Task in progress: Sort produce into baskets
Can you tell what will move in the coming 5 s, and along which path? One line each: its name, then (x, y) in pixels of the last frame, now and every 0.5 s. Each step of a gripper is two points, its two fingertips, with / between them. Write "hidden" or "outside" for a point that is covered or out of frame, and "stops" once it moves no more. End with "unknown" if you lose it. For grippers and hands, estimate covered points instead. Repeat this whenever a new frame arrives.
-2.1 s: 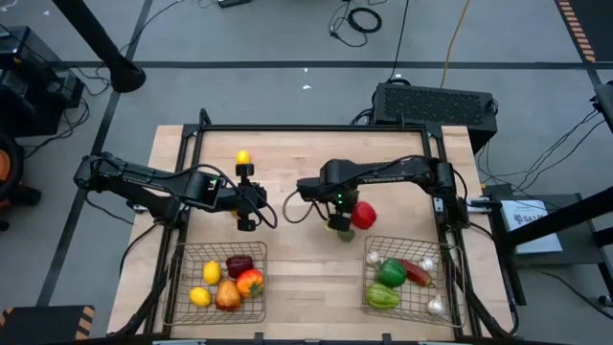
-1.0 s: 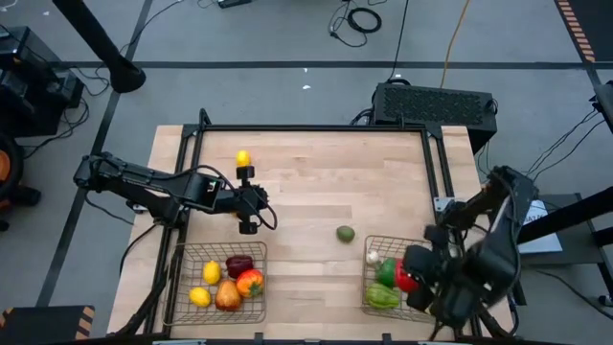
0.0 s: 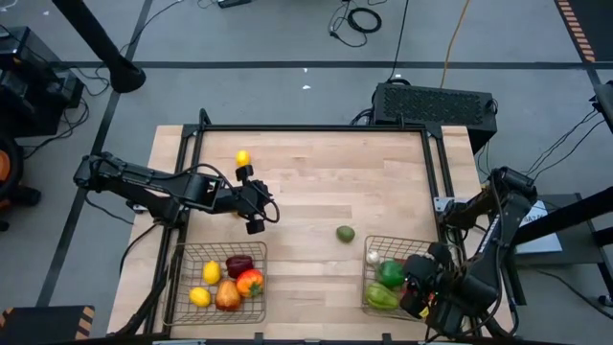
small green avocado: (345, 234) (345, 234) (345, 234) (345, 234) (345, 234) (346, 234) (347, 234) (319, 232) hidden hidden hidden
robot's left gripper: (272, 195)/(273, 199) (291, 196)/(292, 201) (325, 218)/(326, 234) (342, 219)/(341, 238) (347, 225)/(345, 243) (347, 225)/(344, 243) (347, 227)/(345, 240) (314, 223)/(312, 237) (234, 252)/(234, 268) (191, 264)/(196, 284) (200, 241)/(207, 261)
robot's right gripper: (404, 278)/(408, 270) (364, 242)/(369, 231) (354, 224)/(358, 213) (353, 208)/(358, 197) (353, 213)/(357, 202) (352, 215)/(356, 204) (353, 215)/(357, 204) (353, 215)/(357, 204) (351, 209)/(355, 198) (340, 210)/(345, 199) (293, 199)/(294, 189)

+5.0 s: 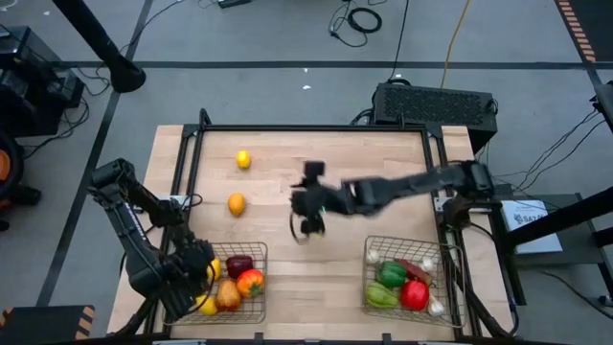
robot's left gripper: (200, 241)/(207, 261) (231, 208)/(240, 227) (217, 152)/(229, 170) (238, 136)/(255, 146) (234, 146)/(254, 157) (232, 159)/(252, 168) (231, 161)/(252, 169) (235, 159)/(254, 165) (239, 158)/(250, 162) (237, 167)/(248, 174) (239, 215)/(246, 225)
robot's right gripper: (293, 199)/(294, 189) (276, 169)/(276, 159) (302, 194)/(301, 183) (327, 205)/(326, 194) (335, 215)/(334, 205) (336, 224)/(334, 213) (333, 224)/(331, 213) stops

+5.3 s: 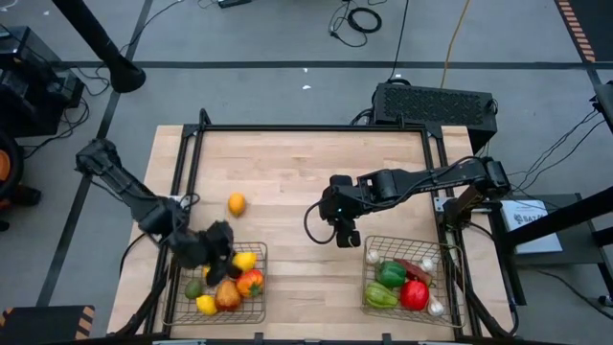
yellow lemon: (244, 261) (250, 292) (252, 305) stops
oval orange fruit: (236, 204) (236, 204) (236, 204) (236, 204) (236, 204) hidden hidden hidden (244, 206) (227, 242) (209, 277)
robot's left gripper: (240, 256)/(242, 269) (238, 286)/(238, 304) (247, 242)/(250, 268) (221, 174)/(241, 186) (217, 189)/(240, 196) (221, 192)/(244, 199) (224, 198)/(244, 207) (232, 197)/(246, 205) (238, 195)/(250, 209) (216, 257)/(223, 276) (200, 265)/(210, 286)
robot's right gripper: (329, 224)/(328, 214) (324, 220)/(324, 209) (319, 224)/(319, 213) (322, 213)/(323, 202) (328, 208)/(329, 197) (327, 208)/(328, 197) (327, 208)/(328, 197) (327, 208)/(328, 197) (330, 208)/(331, 197) (334, 211)/(336, 201) (332, 218)/(334, 207)

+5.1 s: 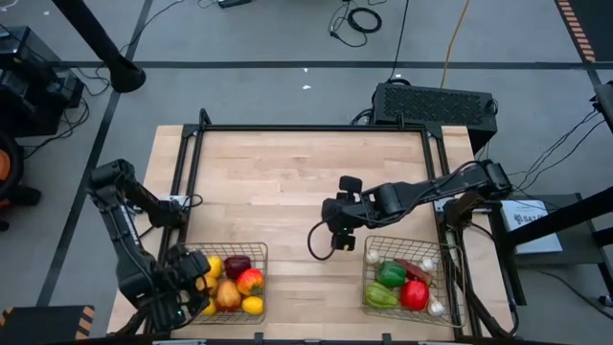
robot's left gripper: (201, 264)/(212, 288) (234, 232)/(242, 259) (275, 231)/(275, 233) (284, 201)/(284, 203) (283, 201)/(283, 203) (283, 200)/(284, 201) (283, 200)/(284, 201) (284, 199)/(284, 200) (284, 199)/(284, 200) (284, 194)/(284, 196) (277, 181)/(277, 183)
robot's right gripper: (330, 219)/(331, 208) (309, 232)/(309, 222) (324, 236)/(324, 236) (341, 221)/(341, 221) (357, 216)/(357, 216) (368, 230)/(368, 230) (371, 245)/(371, 245) (380, 233)/(380, 233) (414, 243)/(414, 243) (402, 235)/(402, 235) (348, 198)/(348, 198)

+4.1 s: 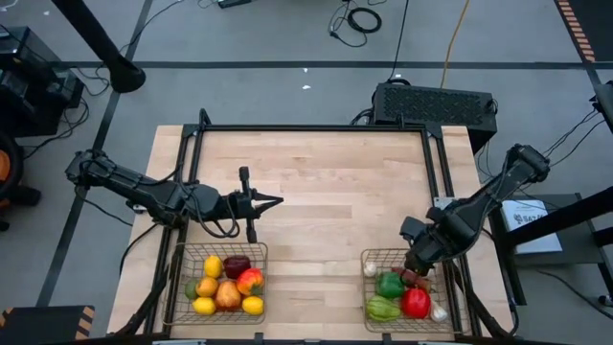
robot's left gripper: (284, 199)/(284, 200) (283, 191)/(284, 193) (275, 186)/(276, 187) (268, 197)/(268, 198) (259, 203)/(259, 204) (259, 204)/(259, 204) (258, 202)/(258, 203) (256, 199)/(256, 199) stops
robot's right gripper: (416, 245)/(416, 245) (394, 225)/(394, 225) (338, 195)/(338, 195) (325, 200)/(325, 200) (314, 204)/(314, 204) (320, 204)/(320, 204) (351, 206)/(351, 206) (359, 207)/(359, 207) (365, 207)/(365, 207) (370, 209)/(370, 209) (377, 204)/(377, 204)

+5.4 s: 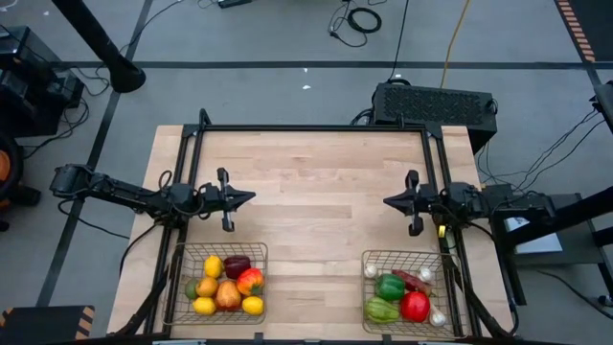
robot's left gripper: (255, 195)/(255, 195) (255, 194)/(255, 195) (256, 196)/(256, 196) (255, 199)/(255, 199) (250, 203)/(250, 203) (243, 201)/(243, 201) stops

